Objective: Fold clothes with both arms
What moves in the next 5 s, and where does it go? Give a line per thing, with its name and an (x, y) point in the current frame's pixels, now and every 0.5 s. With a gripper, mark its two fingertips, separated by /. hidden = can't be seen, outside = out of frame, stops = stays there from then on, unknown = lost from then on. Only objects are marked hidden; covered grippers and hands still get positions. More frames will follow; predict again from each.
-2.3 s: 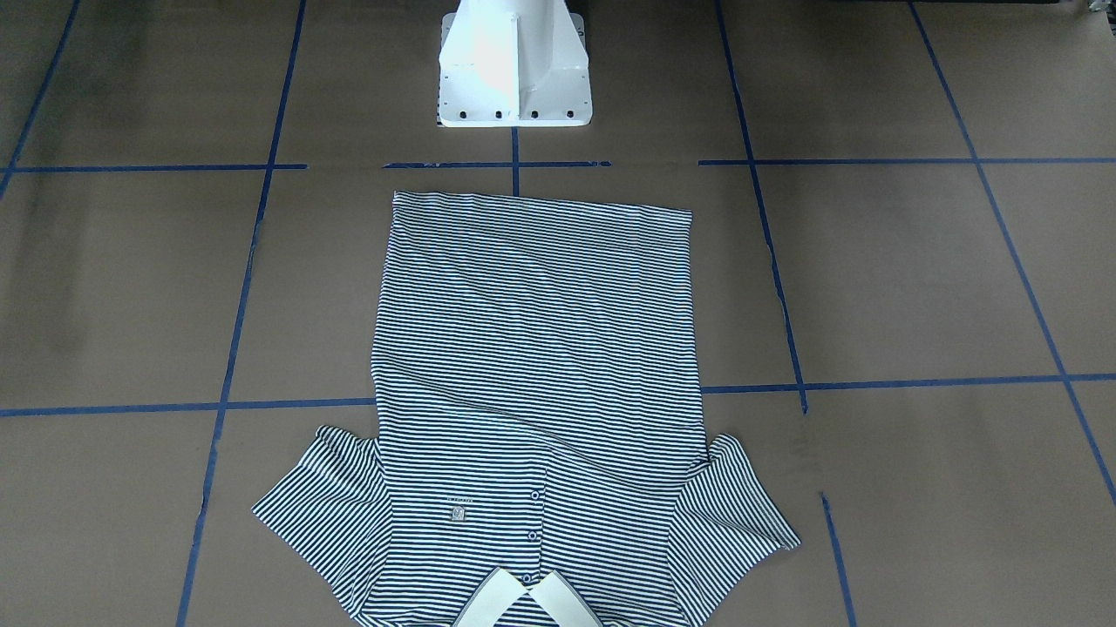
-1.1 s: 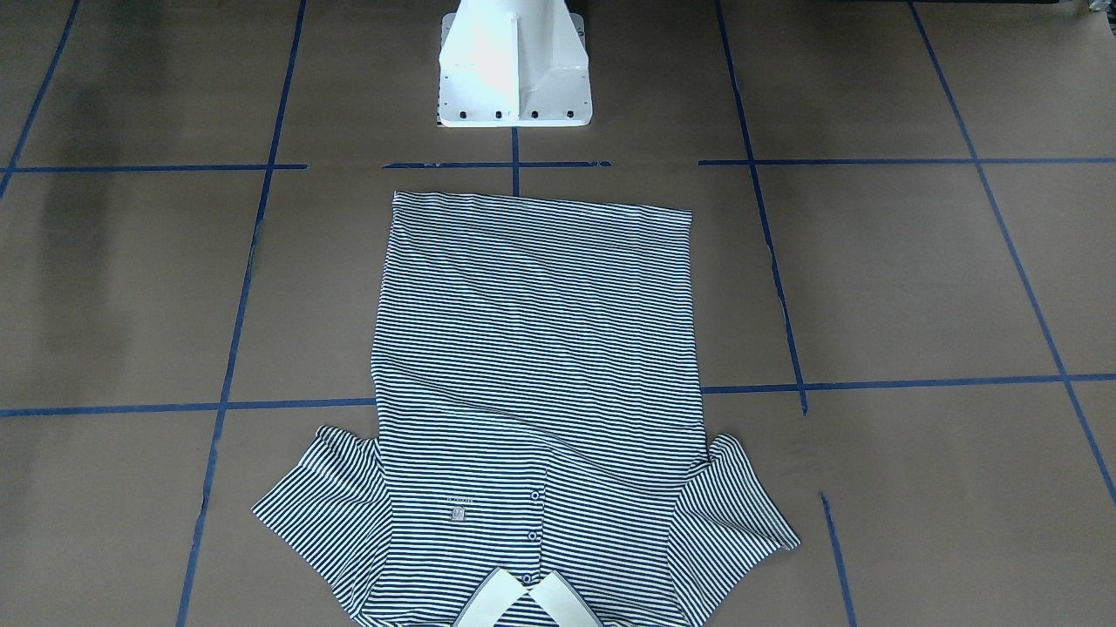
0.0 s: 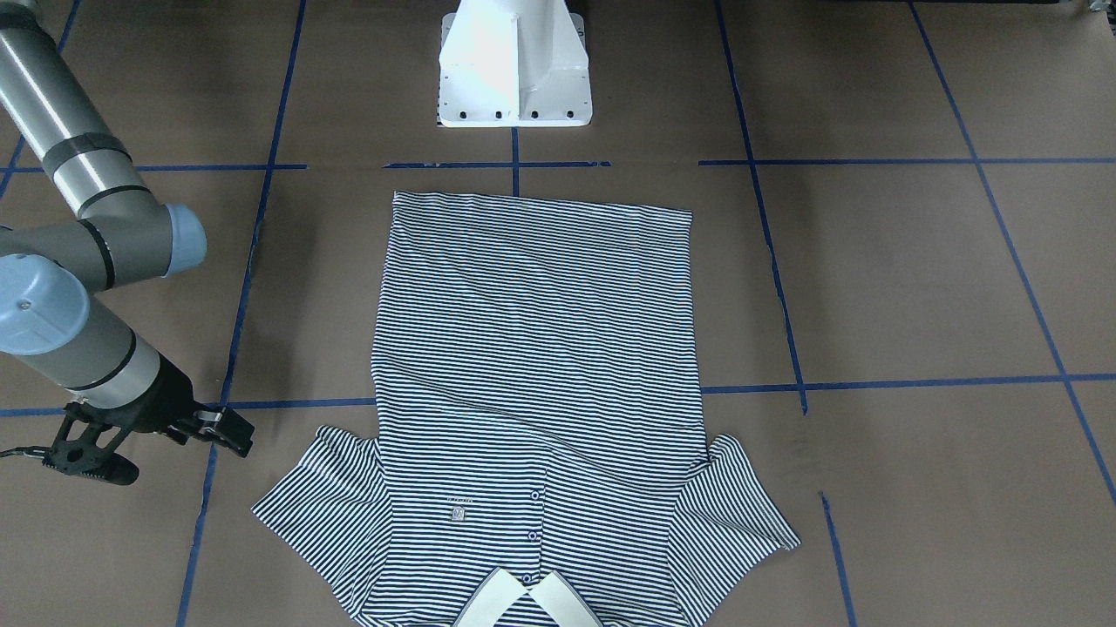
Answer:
robot's left gripper: outside outside outside outside outside outside outside outside outside/(1091, 247) (987, 338)/(925, 321) (880, 440)/(819, 436)
robot's right gripper: (257, 466)/(202, 452) (280, 509)/(233, 490) (284, 517)/(241, 499) (267, 511)/(261, 509) (308, 503)/(308, 503) (389, 489)/(389, 489) (427, 517)/(426, 517) (427, 531)/(425, 530) (461, 521)/(412, 500) (452, 451)/(389, 426) (354, 405)/(296, 384)

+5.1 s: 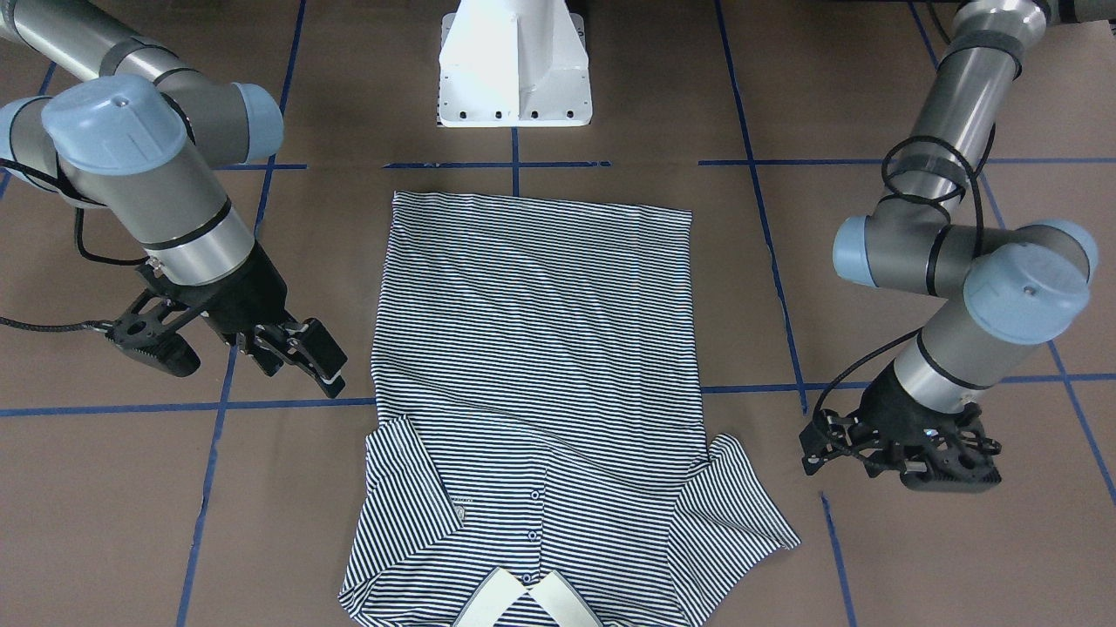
robot's left gripper: (868, 466)/(810, 462) (830, 521)/(787, 517) (815, 537)/(779, 532) (806, 548)/(772, 543) (803, 552)/(774, 548) (775, 550)/(773, 550) (717, 521)/(715, 521) (652, 522)/(651, 522) (648, 541)/(647, 541) (628, 522)/(610, 520) (630, 394)/(580, 381)
robot's right gripper: (341, 396)/(283, 376) (324, 381)/(267, 363) (322, 382)/(265, 363) (322, 383)/(265, 364) (321, 383)/(265, 364) (323, 382)/(266, 363) (331, 379)/(274, 361) (337, 378)/(279, 360) (338, 376)/(280, 359) (348, 369)/(291, 353) (425, 290)/(375, 274)

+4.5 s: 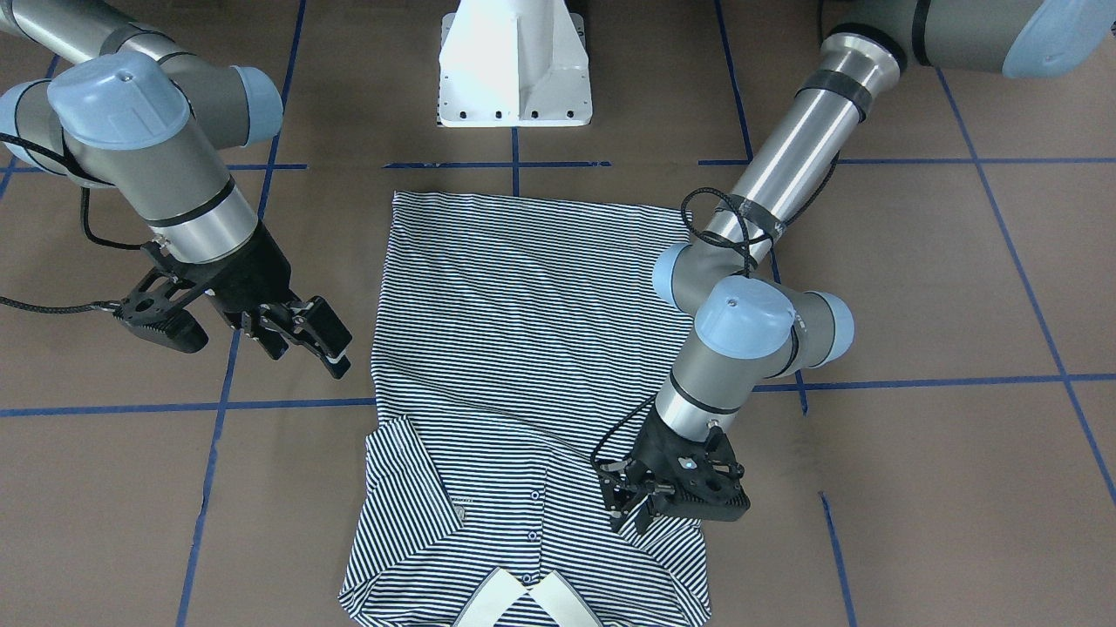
striped polo shirt: (535, 425) (535, 425) (535, 425) (535, 425) (535, 424) (535, 424) (535, 422) (533, 419) (527, 415) (522, 410) (518, 408)
robot's left gripper: (626, 515)/(605, 513) (630, 381)/(580, 368) (641, 316)/(596, 304) (648, 317)/(604, 307) (648, 316)/(604, 307) (648, 316)/(604, 307) (652, 314)/(608, 304) (687, 244)/(648, 232) (692, 199)/(655, 197) (671, 186)/(634, 189) (666, 193)/(633, 196)
robot's right gripper: (353, 366)/(295, 350) (432, 279)/(383, 263) (448, 206)/(409, 189) (428, 208)/(393, 190) (421, 208)/(390, 191) (406, 207)/(391, 198) (403, 199)/(402, 198) (381, 185)/(380, 184) (369, 181)/(367, 180) stops

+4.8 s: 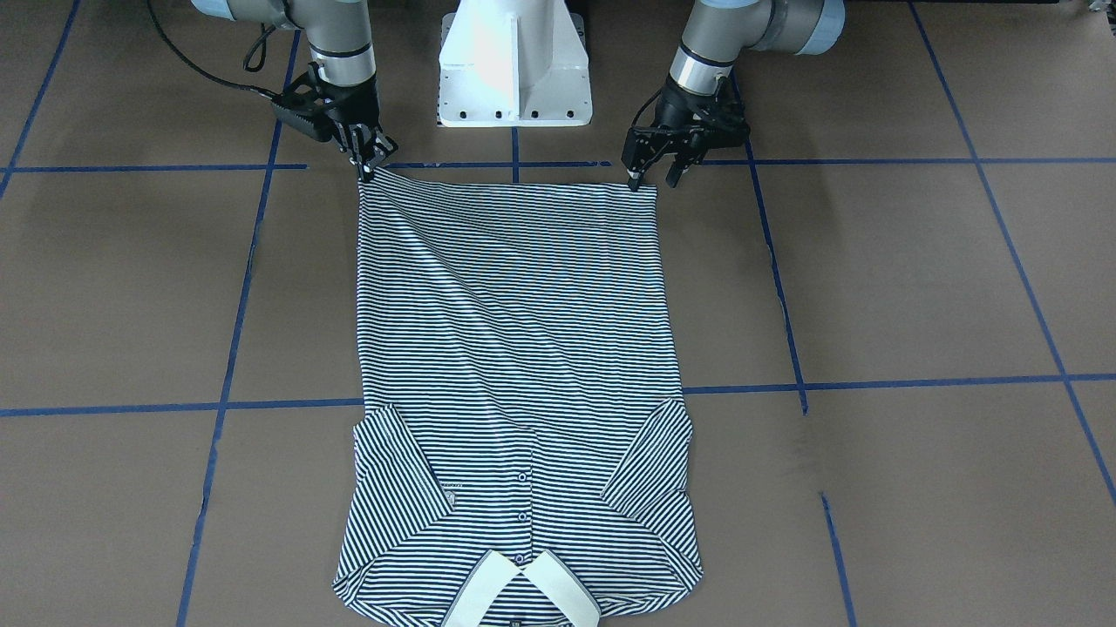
striped polo shirt: (518, 408) (518, 408) (518, 408) (517, 407) (516, 405) (511, 390) (505, 375) (504, 408) (505, 432) (505, 441) (506, 444)
robot's left gripper: (667, 190)/(632, 194) (664, 196)/(634, 199) (661, 198)/(635, 201) (648, 200)/(645, 200) (635, 179)/(634, 179) (618, 122)/(618, 122) (626, 171)/(625, 171) (653, 307)/(652, 307) (685, 411)/(684, 411) (708, 450)/(707, 450) (703, 467)/(701, 468)
robot's right gripper: (368, 181)/(367, 180) (369, 180)/(367, 180) (369, 180)/(368, 179) (369, 180)/(368, 179) (367, 171)/(366, 170) (352, 135)/(351, 134) (363, 193)/(362, 192) (343, 334)/(342, 334) (325, 432)/(324, 431) (325, 471)/(323, 471) (329, 487)/(327, 486)

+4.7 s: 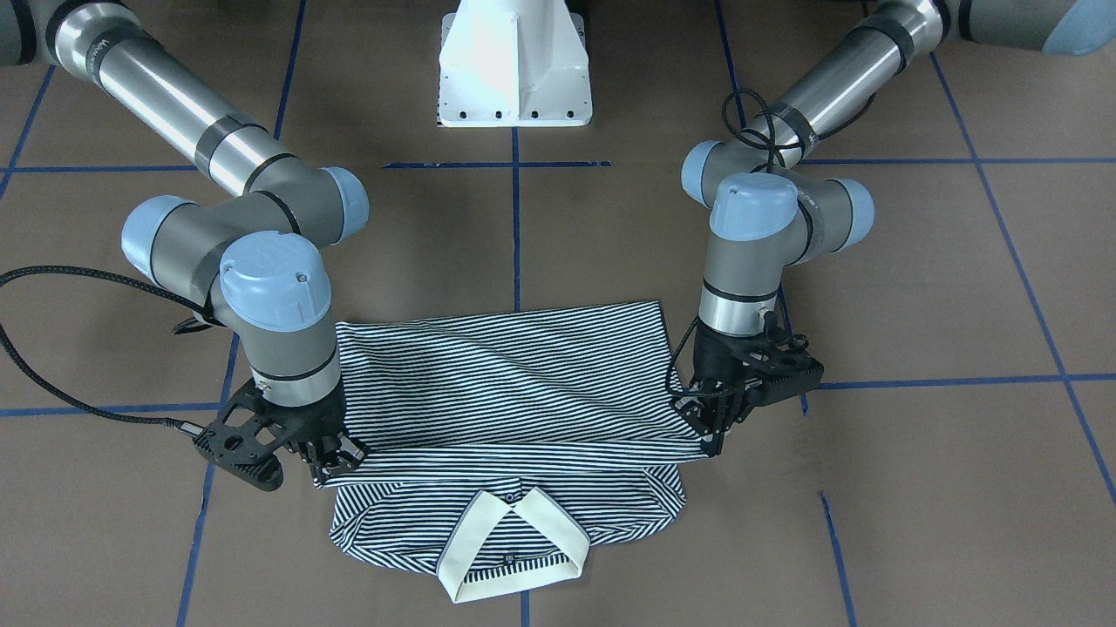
robot's left gripper: (709, 457)/(708, 458) (703, 473)/(702, 474) (703, 477)/(692, 480) (698, 475)/(681, 479) (689, 464)/(672, 469) (690, 456)/(672, 460) stops
robot's right gripper: (327, 481)/(325, 480) (330, 489)/(328, 488) (349, 485)/(331, 475) (346, 426)/(317, 414) (349, 364)/(320, 347) (362, 346)/(335, 329) (355, 339)/(337, 328) (363, 273)/(363, 273) (366, 248)/(365, 247) (377, 324)/(360, 308) (367, 340)/(346, 321)

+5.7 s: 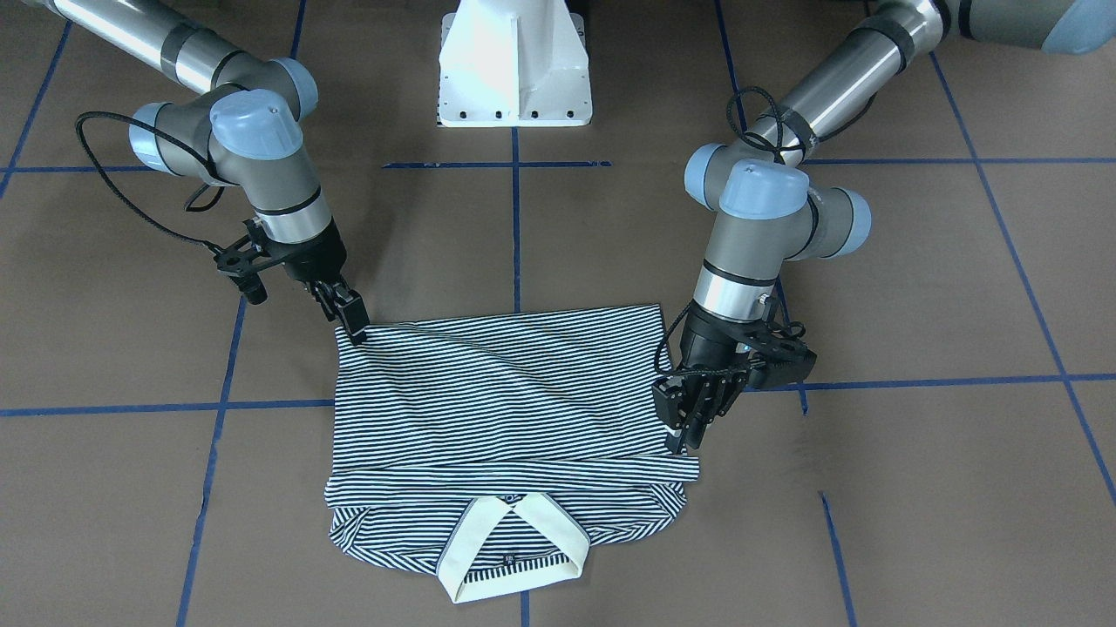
striped polo shirt: (506, 444) (506, 444) (506, 444) (504, 438) (453, 352) (405, 271) (405, 266) stops
robot's left gripper: (689, 448)/(671, 453) (689, 448)/(671, 453) (688, 448)/(672, 453) (687, 447)/(670, 452) (664, 399)/(648, 402) (645, 324)/(629, 323) (608, 254)/(591, 255) (602, 234)/(579, 239) stops
robot's right gripper: (360, 343)/(337, 320) (354, 345)/(331, 323) (345, 338)/(341, 334) (348, 325)/(347, 324) (332, 211)/(331, 210) (353, 106)/(351, 105) (355, 110)/(327, 96) (326, 170)/(290, 147) (295, 203)/(263, 177) (287, 214)/(256, 187) (286, 216)/(255, 188)

